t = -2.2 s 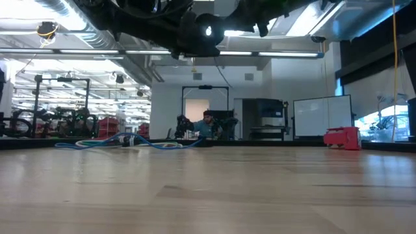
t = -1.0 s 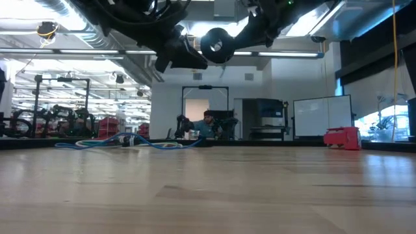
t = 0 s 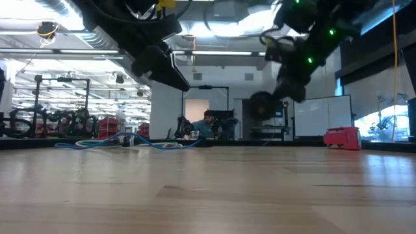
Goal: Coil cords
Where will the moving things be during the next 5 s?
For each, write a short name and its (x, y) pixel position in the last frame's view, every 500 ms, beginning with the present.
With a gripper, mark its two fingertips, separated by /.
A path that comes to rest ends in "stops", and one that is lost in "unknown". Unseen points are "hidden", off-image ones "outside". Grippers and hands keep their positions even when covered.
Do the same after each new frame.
black spool: (262, 106) (254, 138) (254, 138) (254, 142) stops
thin blue cord: (262, 109) (253, 139) (253, 140) (252, 144) stops
robot's left gripper: (189, 88)/(189, 90) (190, 86)/(190, 88) (190, 86)/(189, 88) (190, 86)/(189, 88) (189, 86)/(188, 88) (195, 99)/(196, 99) (211, 126)/(213, 127) (232, 131)/(233, 132) (226, 136)/(230, 136) (232, 143)/(236, 143) (230, 153)/(234, 153)
robot's right gripper: (269, 97)/(269, 96) (263, 128)/(263, 128) (262, 133)/(262, 132) (261, 139)/(261, 134) (263, 116)/(263, 110) (252, 95)/(254, 94) (251, 94)/(253, 93) (257, 120)/(260, 118) (253, 122)/(257, 121) stops

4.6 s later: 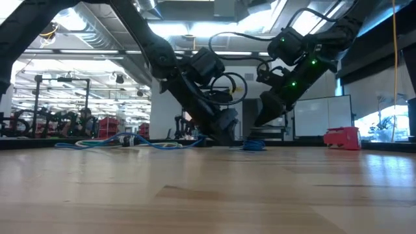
black spool: (254, 144) (254, 144) (256, 144) (258, 144) (267, 144) (276, 145) (280, 146) (291, 146) (305, 144) stops
thin blue cord: (252, 146) (252, 146) (254, 146) (256, 146) (263, 146) (263, 147) (249, 146) (216, 146) (180, 148) (173, 152) (170, 151)
robot's left gripper: (229, 143)/(232, 144) (230, 155)/(233, 156) (230, 157)/(230, 158) (232, 158)/(232, 158) (230, 161)/(230, 161) (217, 168)/(217, 168) (176, 158)/(176, 158) (104, 159)/(104, 159) outside outside outside
robot's right gripper: (255, 123)/(258, 122) (254, 122)/(258, 121) (254, 124)/(257, 123) (255, 137)/(259, 136) (268, 140)/(270, 137) (278, 144)/(280, 142) (279, 145)/(281, 145) (288, 147)/(290, 147) (300, 135)/(301, 133) stops

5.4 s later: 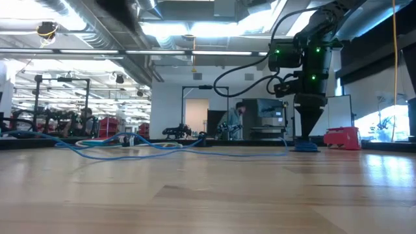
thin blue cord: (170, 151) (170, 151) (170, 151) (170, 151) (169, 150) (165, 145) (161, 145) (160, 148) (160, 151) stops
robot's left gripper: (132, 40)/(130, 37) (250, 102)/(259, 100) (279, 140)/(289, 137) (284, 147)/(294, 143) (288, 148)/(289, 148) (256, 147)/(256, 147) (156, 140)/(156, 140) (18, 136)/(18, 136) outside outside (162, 72)/(166, 62)

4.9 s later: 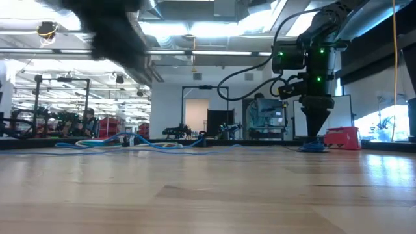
thin blue cord: (161, 151) (161, 151) (161, 151) (161, 149) (159, 139) (155, 144) (157, 149) stops
robot's left gripper: (135, 68)/(138, 56) (212, 120)/(221, 118) (235, 147)/(243, 146) (234, 149)/(235, 149) (140, 113)/(140, 114) outside outside (77, 85)/(71, 77) (153, 123)/(152, 124) (150, 156)/(148, 158) (111, 149)/(111, 149)

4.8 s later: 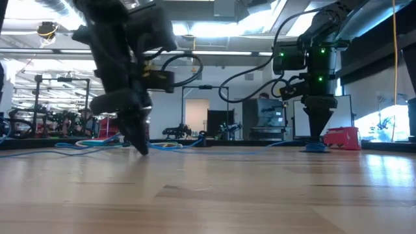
thin blue cord: (157, 150) (156, 151) (155, 152) (154, 152) (154, 151) (153, 151) (153, 151) (153, 151) (151, 149) (147, 146) (140, 150)
robot's left gripper: (147, 155)/(147, 155) outside outside outside (79, 103)/(73, 95) (224, 84)/(230, 80) (230, 147)/(236, 150) (233, 145)/(237, 147) (232, 150)/(232, 150) (144, 147)/(144, 147) outside

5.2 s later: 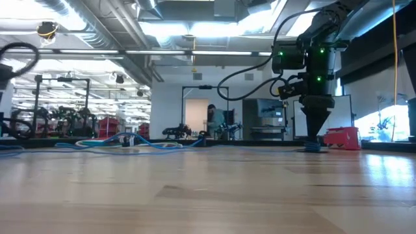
black spool: (312, 146) (312, 146) (311, 146) (311, 146) (310, 146) (310, 144) (309, 142) (284, 138) (259, 135) stops
thin blue cord: (140, 153) (140, 153) (140, 153) (140, 153) (140, 153) (133, 153) (127, 153) (121, 153) (116, 153) stops
robot's left gripper: outside outside (188, 47)/(189, 46) (214, 84)/(219, 82) (217, 145)/(223, 147) (219, 147)/(219, 147) (173, 153)/(173, 153) (20, 163)/(20, 163) outside outside outside
robot's right gripper: (310, 137)/(309, 135) (309, 137)/(309, 135) (310, 137)/(310, 135) (306, 137)/(306, 135) (306, 137)/(305, 135) (306, 137)/(305, 135) (306, 137)/(306, 135) (308, 138)/(308, 136) (303, 136)/(303, 136) (270, 112)/(266, 116) (275, 106)/(270, 112)

